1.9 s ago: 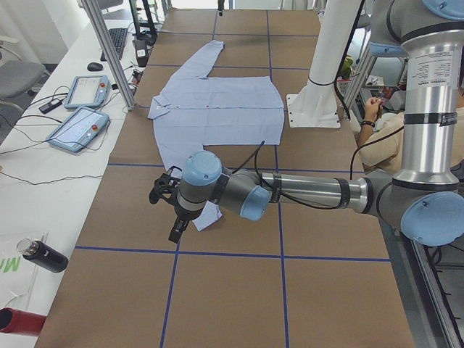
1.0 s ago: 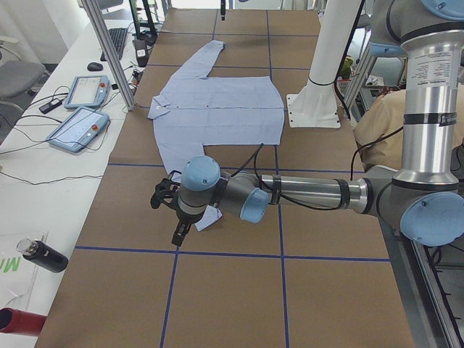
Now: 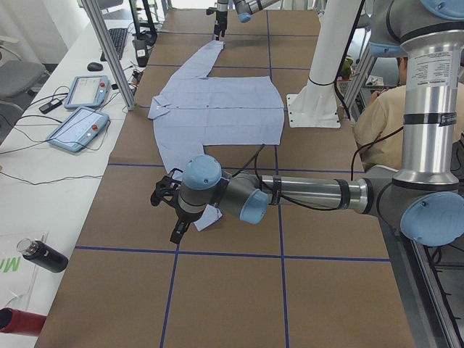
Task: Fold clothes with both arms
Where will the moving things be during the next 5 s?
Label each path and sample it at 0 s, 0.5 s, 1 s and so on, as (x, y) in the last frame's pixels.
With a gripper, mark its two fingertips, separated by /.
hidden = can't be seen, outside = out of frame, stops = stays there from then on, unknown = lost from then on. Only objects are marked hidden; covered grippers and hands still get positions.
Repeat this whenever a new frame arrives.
robot's right gripper: (219, 41)/(224, 38) (221, 43)/(226, 40) (221, 43)/(226, 41) (221, 44)/(226, 41) (221, 44)/(225, 42) (224, 44)/(224, 44) (220, 42)/(220, 42) (205, 42)/(205, 42) (195, 56)/(195, 56) (197, 78)/(197, 78) (196, 95)/(196, 95)

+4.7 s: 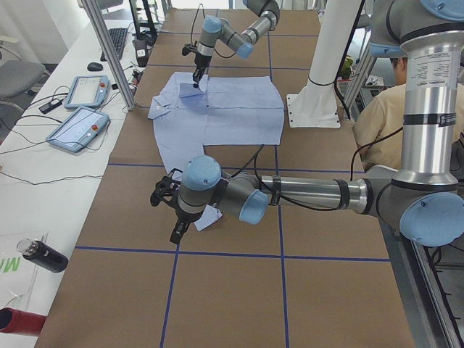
robot's left gripper: (177, 238)/(190, 215) (177, 238)/(190, 215) (177, 238)/(190, 215) (178, 238)/(190, 215) (177, 238)/(190, 215) (177, 238)/(190, 215) (176, 236)/(190, 213) (182, 219)/(195, 199) (185, 217)/(196, 196) (181, 219)/(190, 199) (191, 225)/(194, 207)
robot's right gripper: (196, 86)/(196, 86) (197, 98)/(197, 98) (196, 102)/(196, 102) (193, 101)/(194, 101) (190, 103)/(190, 103) (188, 103)/(188, 103) (184, 105)/(189, 102) (183, 103)/(192, 98) (186, 100)/(195, 95) (190, 82)/(198, 79) (190, 72)/(198, 69)

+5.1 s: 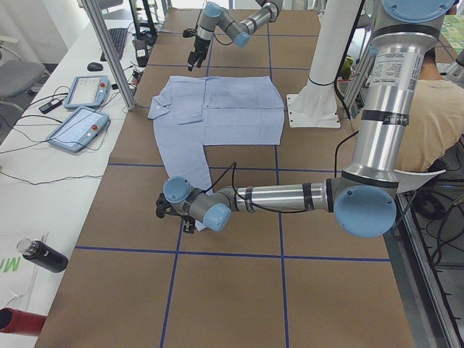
light blue long-sleeved shirt: (212, 120) (212, 120) (212, 120) (212, 120) (212, 120) (213, 118) (214, 116) (216, 113) (217, 110) stops
robot's left gripper: (193, 228)/(196, 211) (198, 236)/(200, 220) (199, 232)/(202, 217) (201, 227)/(202, 220) (201, 214)/(201, 213) (191, 156)/(191, 156) (193, 104)/(193, 104) (193, 77)/(192, 77) (197, 63)/(197, 63) (200, 64)/(200, 64) (202, 65)/(198, 58)
robot's right gripper: (190, 72)/(198, 68) (191, 71)/(199, 67) (191, 71)/(199, 67) (192, 71)/(200, 68) (192, 71)/(200, 68) (193, 65)/(201, 62) (196, 57)/(202, 53) (203, 47)/(207, 42) (205, 41)/(209, 37) stops

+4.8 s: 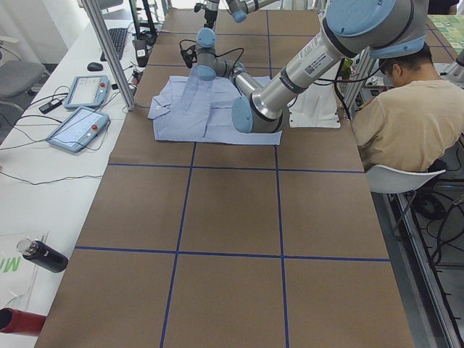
robot's left gripper: (200, 64)/(200, 63) (204, 62)/(198, 47) (209, 76)/(204, 58) (210, 87)/(208, 68) (210, 91)/(208, 72) (211, 91)/(208, 72) (210, 91)/(208, 73) (210, 92)/(208, 73) (210, 92)/(207, 73) (210, 92)/(207, 73) (215, 101)/(212, 83)
robot's right gripper: (205, 41)/(209, 36) (207, 44)/(213, 41) (222, 63)/(230, 61) (250, 73)/(259, 71) (261, 76)/(269, 74) (263, 77)/(270, 75) (264, 77)/(271, 75) (264, 78)/(271, 76) stops

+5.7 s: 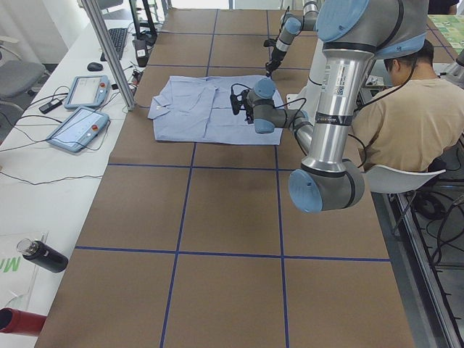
robot's left gripper: (246, 119)/(242, 102) (263, 131)/(258, 114) (274, 139)/(267, 126) (276, 145)/(269, 133) (277, 147)/(271, 135) (278, 147)/(272, 136) (278, 146)/(272, 135) (279, 146)/(274, 137) (279, 145)/(276, 139) (278, 140)/(277, 140) (279, 138)/(279, 138)

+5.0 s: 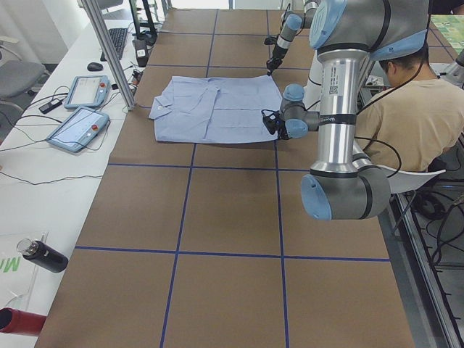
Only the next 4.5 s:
light blue long-sleeved shirt: (219, 110) (220, 110) (219, 109) (213, 109) (208, 110) (203, 110) (200, 110) (196, 110) stops
robot's left gripper: (279, 138)/(279, 138) (281, 137)/(281, 136) (276, 121)/(276, 121) (252, 114)/(251, 114) (242, 121)/(242, 120) (234, 121)/(233, 121) (229, 122)/(229, 122) (203, 120)/(203, 119) (187, 126)/(186, 126) (174, 129)/(174, 129)
robot's right gripper: (269, 76)/(269, 76) (273, 74)/(273, 74) (272, 70)/(272, 70) (258, 61)/(258, 61) (247, 53)/(247, 54) (236, 46)/(236, 46) (229, 47)/(229, 47) (211, 47)/(212, 47) (199, 52)/(199, 52) (191, 63)/(192, 63)

